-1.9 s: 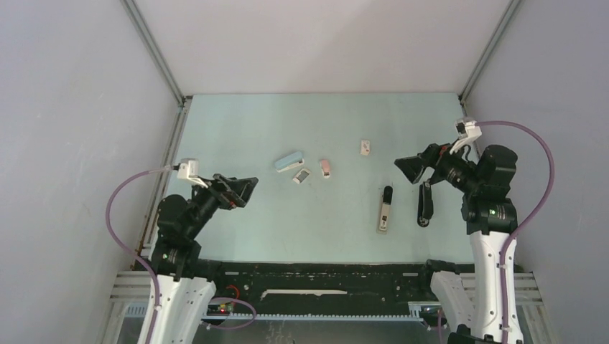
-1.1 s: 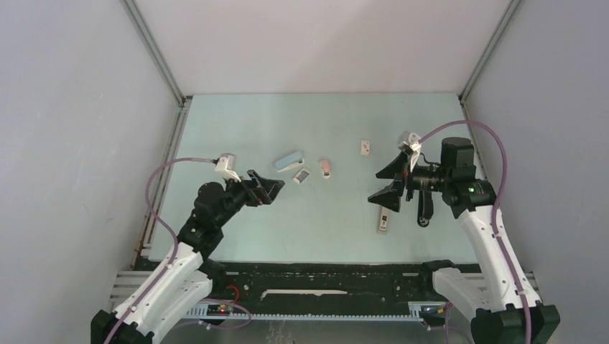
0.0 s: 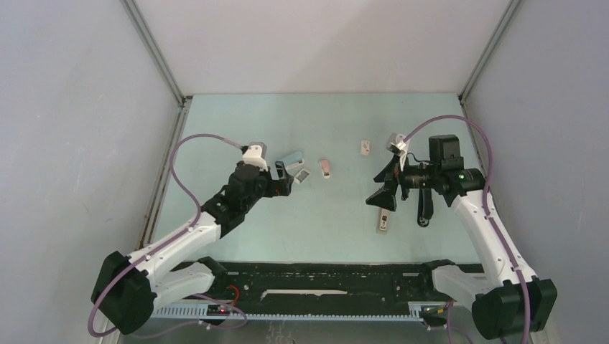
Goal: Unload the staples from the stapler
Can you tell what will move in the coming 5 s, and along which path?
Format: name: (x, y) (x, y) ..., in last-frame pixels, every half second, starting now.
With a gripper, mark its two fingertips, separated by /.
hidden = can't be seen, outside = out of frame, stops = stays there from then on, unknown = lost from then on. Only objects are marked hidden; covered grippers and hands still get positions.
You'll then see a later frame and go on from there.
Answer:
small pink stapler: (325, 168) (325, 168) (325, 168) (325, 168) (325, 168) (325, 168) (325, 168) (325, 169) (321, 175) (317, 182) (315, 187)
robot's left gripper: (267, 177)/(292, 177) (276, 178)/(300, 179) (296, 157)/(317, 158) (297, 166)/(316, 169) (310, 162)/(329, 161) (319, 161)/(336, 159) (320, 168)/(330, 167) (322, 166)/(328, 166) (322, 170)/(328, 171) (316, 182)/(321, 184) (313, 182)/(321, 186)
robot's right gripper: (366, 200)/(374, 180) (366, 199)/(376, 180) (370, 188)/(386, 173) stops

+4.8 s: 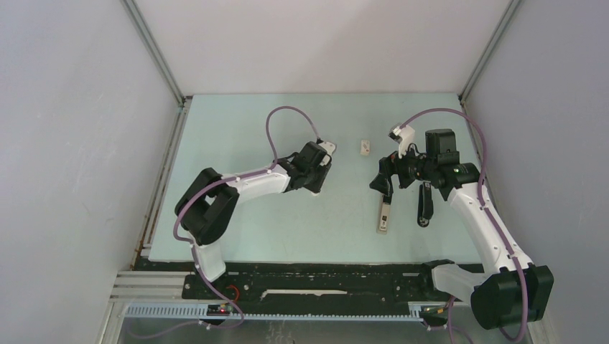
robot's left gripper: (315, 183)/(321, 186) (311, 183)/(320, 187) (311, 184)/(319, 188) (313, 183)/(321, 187) (316, 183)/(317, 183) (305, 192)/(308, 194) (305, 192)/(308, 194) (301, 193)/(304, 196) (304, 189)/(306, 192) (309, 190)/(311, 192) (311, 189)/(313, 192)
robot's right gripper: (370, 185)/(387, 171) (370, 185)/(387, 171) (370, 185)/(387, 171) (370, 185)/(387, 171) (369, 186)/(385, 172) (355, 208)/(359, 187) (339, 215)/(336, 192) (331, 220)/(326, 198) (330, 213)/(325, 192) (324, 204)/(318, 185) (319, 202)/(314, 189)

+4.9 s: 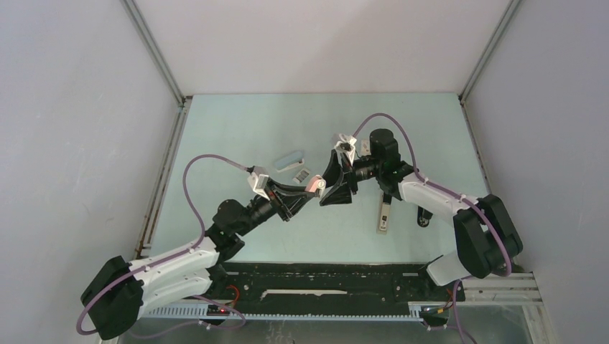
small pink stapler: (315, 185) (315, 184) (317, 191) (321, 189) (321, 187) (322, 186) (329, 189) (329, 192) (325, 195) (313, 190) (288, 178)
robot's left gripper: (311, 189)/(313, 192) (310, 188)/(312, 191) (309, 194)/(312, 197) (316, 192)/(318, 194) (317, 189)/(319, 192) (311, 187)/(314, 190) (322, 190)/(324, 194) (323, 191)/(325, 195) (319, 198)/(322, 201) (304, 195)/(307, 197) (280, 183)/(283, 185)
robot's right gripper: (319, 203)/(314, 189) (319, 193)/(319, 192) (336, 197)/(335, 189) (325, 203)/(321, 191) (323, 200)/(320, 195) (334, 189)/(333, 182) (345, 192)/(344, 184) (345, 194)/(343, 187) (337, 217)/(333, 195) (345, 210)/(344, 186) (350, 207)/(350, 184)

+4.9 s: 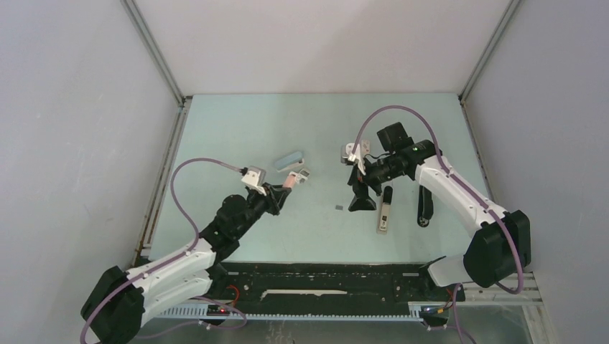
small pink stapler: (292, 181) (261, 164) (250, 165) (247, 164) (243, 162) (241, 159) (241, 157) hidden hidden hidden hidden
robot's left gripper: (285, 186)/(288, 187) (256, 172)/(259, 171) (246, 169)/(250, 167) (241, 164)/(245, 161) (239, 161)/(242, 158) (229, 156)/(247, 150) (222, 150)/(245, 142) (236, 152)/(258, 148) (259, 157)/(276, 158) (269, 161)/(286, 164) (268, 162)/(287, 168)

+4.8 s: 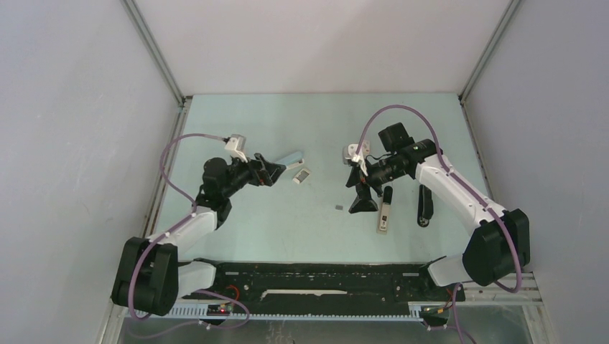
light blue stapler: (289, 162) (289, 162) (289, 162) (289, 162) (289, 162) (289, 161) (287, 161) (283, 164) (277, 174) (271, 187) (285, 202)
robot's left gripper: (266, 163)/(284, 166) (274, 163)/(293, 172) (283, 152)/(302, 161) (282, 154)/(297, 161) (281, 157)/(294, 163) (280, 161)/(291, 165) (284, 162)/(287, 164) (278, 166)/(284, 168) (271, 170)/(277, 172) (266, 186)/(272, 187) (277, 202)/(283, 203)

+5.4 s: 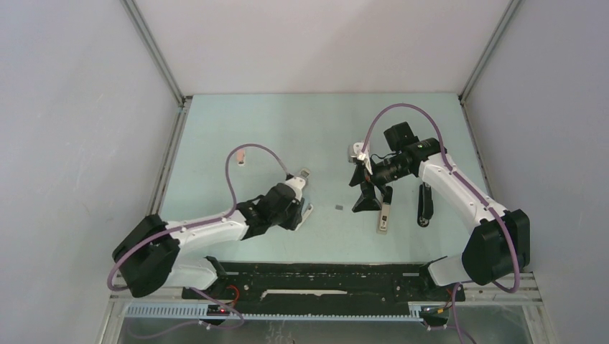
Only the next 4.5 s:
robot's left gripper: (294, 216)/(300, 219) (303, 214)/(308, 218) (297, 205)/(315, 217) (284, 191)/(307, 202) (263, 183)/(287, 189) (255, 186)/(279, 189) (251, 187)/(275, 189) (248, 190)/(273, 190) stops
robot's right gripper: (353, 209)/(351, 185) (354, 208)/(352, 184) (354, 208)/(352, 185) (352, 215)/(345, 188) (347, 215)/(333, 188) (339, 215)/(322, 190) (333, 212)/(316, 189) (321, 213)/(304, 193) (319, 215)/(308, 202) (316, 211)/(311, 205)

